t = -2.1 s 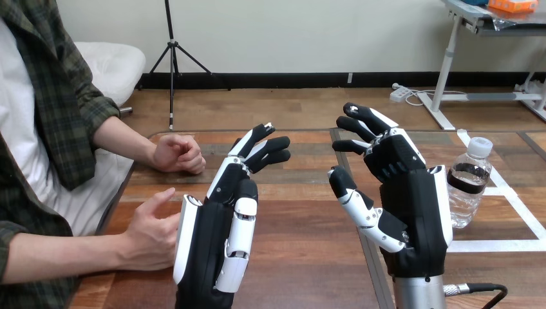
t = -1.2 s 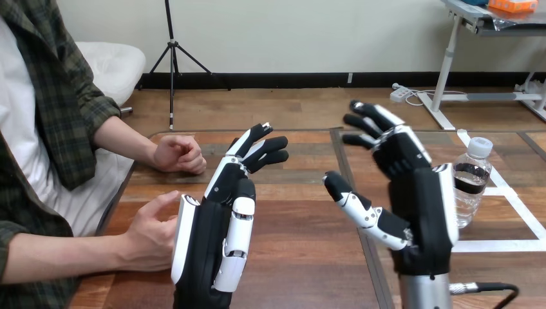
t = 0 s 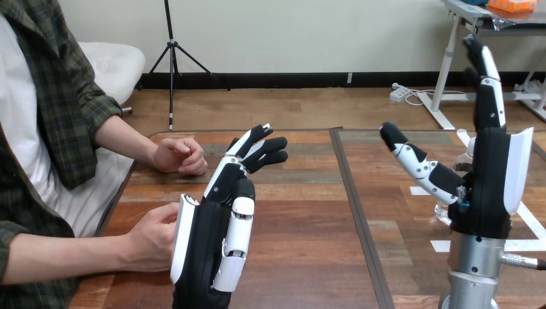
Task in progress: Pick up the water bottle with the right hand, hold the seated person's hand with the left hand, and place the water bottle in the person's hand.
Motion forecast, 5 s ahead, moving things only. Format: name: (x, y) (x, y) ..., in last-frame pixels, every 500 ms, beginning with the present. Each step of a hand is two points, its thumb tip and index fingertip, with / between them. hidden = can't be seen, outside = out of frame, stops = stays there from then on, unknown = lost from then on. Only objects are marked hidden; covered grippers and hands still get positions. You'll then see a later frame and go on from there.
right robot hand: (384, 126)/(468, 38) (392, 126)/(487, 40) (401, 125)/(505, 41) (405, 128)/(507, 49) (408, 127)/(508, 51) (412, 126)/(511, 59) (417, 126)/(514, 68) (426, 127)/(519, 77) (428, 132)/(518, 86) (432, 135)/(520, 92) (435, 138)/(520, 95)
human hand (person's right) on the left: (183, 206)/(192, 224) (183, 207)/(192, 225) (183, 207)/(192, 225) (184, 213)/(191, 232) (185, 221)/(189, 237) (184, 221)/(189, 238) (184, 222)/(188, 238) stops
human hand (person's left) on the right: (189, 150)/(183, 162) (188, 151)/(183, 162) (188, 152)/(183, 162) (190, 151)/(186, 161) (197, 145)/(192, 154) (197, 145)/(192, 154) (198, 144)/(193, 154) (201, 144)/(195, 154) stops

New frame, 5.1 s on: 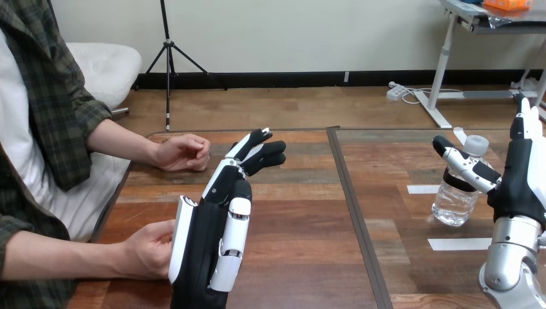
right robot hand: (436, 139)/(520, 96) (429, 144)/(509, 97) (422, 156)/(491, 104) (419, 173)/(469, 115) (421, 174)/(460, 114) (421, 169)/(455, 108) (420, 164)/(450, 101) (420, 162)/(447, 98) (420, 165)/(448, 100) (420, 167)/(448, 103) (420, 162)/(453, 100)

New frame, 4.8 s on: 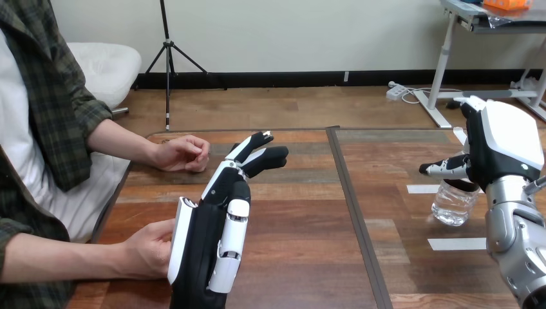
right robot hand: (421, 168)/(449, 104) (419, 153)/(458, 94) (418, 137)/(467, 85) (418, 142)/(466, 92) (417, 147)/(464, 99) (417, 152)/(462, 106) (417, 155)/(461, 110) (416, 158)/(459, 113) (417, 156)/(458, 113) (416, 153)/(459, 112) (417, 149)/(461, 112)

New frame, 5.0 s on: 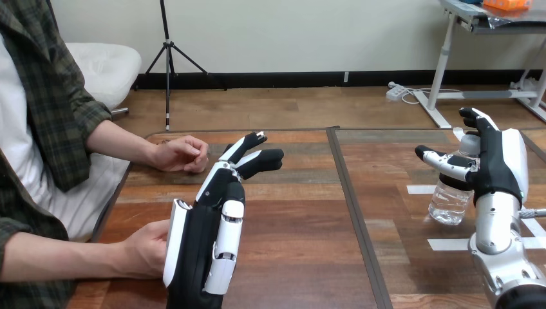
clear water bottle: (456, 181) (454, 180) (451, 178) (446, 178) (445, 178) (443, 178) (432, 178) (425, 182) stops
right robot hand: (417, 149)/(461, 112) (414, 148)/(456, 112) (412, 151)/(454, 114) (408, 159)/(451, 119) (407, 158)/(450, 120) (405, 158)/(443, 124) (400, 164)/(436, 131) (397, 174)/(432, 146) (395, 171)/(425, 145) (392, 167)/(418, 144) (392, 161)/(417, 139)

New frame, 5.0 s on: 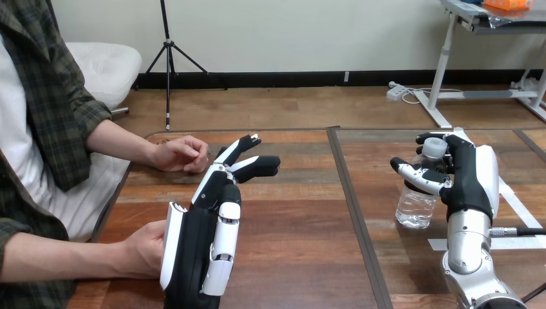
clear water bottle: (422, 185) (422, 185) (421, 185) (419, 185) (412, 183) (406, 181) (398, 180) (398, 180) (394, 181) stops
right robot hand: (392, 161)/(417, 139) (392, 159)/(416, 136) (388, 160)/(415, 133) (384, 161)/(413, 130) (377, 166)/(415, 127) (369, 174)/(410, 135) (369, 179)/(409, 141) (367, 179)/(409, 143) (364, 177)/(401, 149) (364, 176)/(395, 153) (366, 174)/(392, 152)

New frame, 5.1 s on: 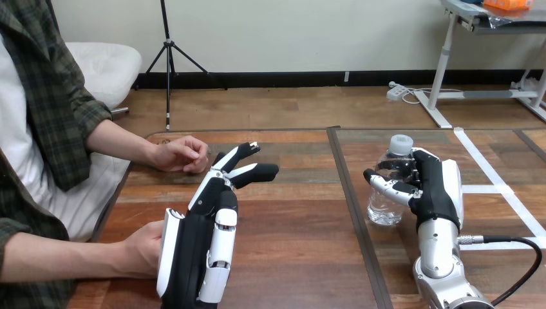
left robot hand: (228, 193)/(258, 145) (228, 193)/(258, 145) (227, 193)/(259, 148) (224, 192)/(259, 150) (223, 191)/(259, 152) (222, 191)/(259, 153) (221, 190)/(260, 156) (220, 190)/(263, 159) (220, 190)/(264, 161) stops
right robot hand: (366, 173)/(392, 152) (366, 172)/(390, 151) (367, 171)/(388, 151) (365, 171)/(387, 150) (364, 171)/(386, 150) (363, 171)/(385, 149) (362, 172)/(384, 149) (361, 173)/(383, 151) (361, 173)/(381, 153) (362, 171)/(380, 156) (363, 170)/(379, 160)

